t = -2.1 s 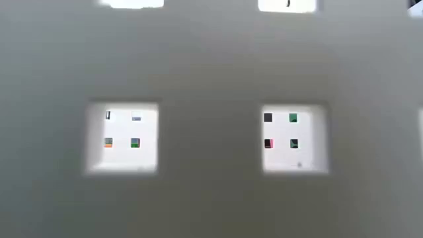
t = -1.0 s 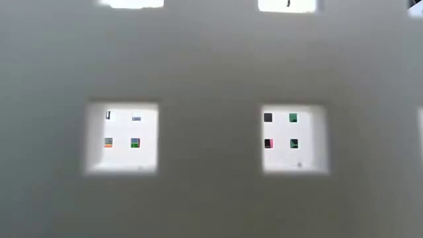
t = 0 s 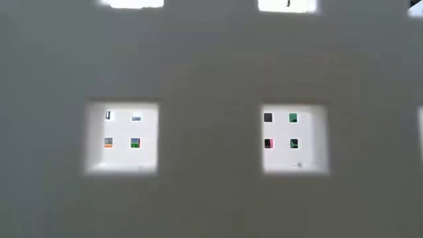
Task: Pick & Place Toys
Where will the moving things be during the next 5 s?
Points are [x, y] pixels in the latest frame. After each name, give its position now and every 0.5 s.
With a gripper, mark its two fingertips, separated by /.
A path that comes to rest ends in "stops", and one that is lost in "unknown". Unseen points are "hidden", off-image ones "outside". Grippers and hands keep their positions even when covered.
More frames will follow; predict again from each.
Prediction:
bright green toy: [130, 145] [130, 145] [130, 145] [130, 145] [130, 145] [130, 145] [130, 145] [128, 144] [122, 143] [120, 142] [120, 136]
left gripper: outside outside outside outside [102, 43]/[142, 43] [102, 80]/[142, 80] [103, 113]/[142, 113] [105, 133]/[141, 133] [107, 142]/[136, 142] [110, 144]/[133, 144] [111, 138]/[134, 138]

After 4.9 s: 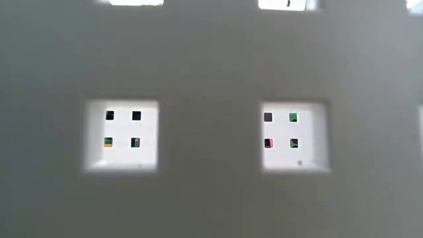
bright green toy: [120, 141] [117, 116] hidden hidden hidden hidden hidden [135, 1] [137, 1] [138, 1] [134, 4]
left gripper: [111, 143]/[133, 143] [112, 119]/[135, 119] [116, 58]/[139, 58] [119, 23]/[142, 23] outside outside outside outside outside outside outside

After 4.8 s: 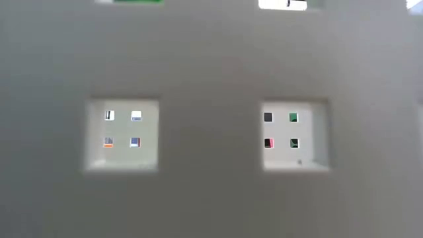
bright green toy: [139, 1] [126, 7] [126, 7] [124, 5] hidden hidden hidden hidden hidden hidden hidden

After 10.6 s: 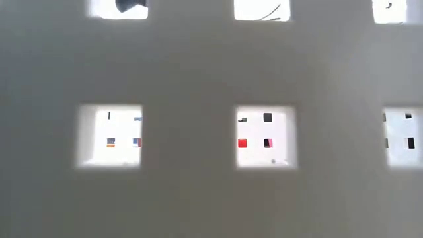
green toy with dark spots: hidden hidden hidden hidden hidden hidden [284, 132] [278, 130] [274, 89] [271, 48] [268, 8]
right gripper: outside outside [274, 112]/[311, 112] [274, 114]/[311, 114] [274, 116]/[309, 116] [272, 119]/[302, 119] [271, 120]/[292, 120] [270, 118]/[290, 118] outside outside outside

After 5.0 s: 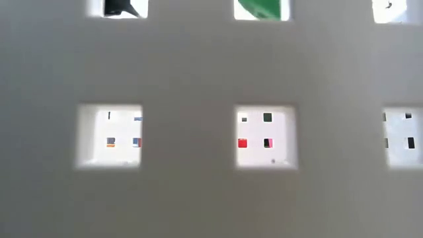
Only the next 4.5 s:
green toy with dark spots: [268, 8] hidden hidden hidden hidden [323, 14] [329, 23] [337, 47] [349, 72] [362, 90]

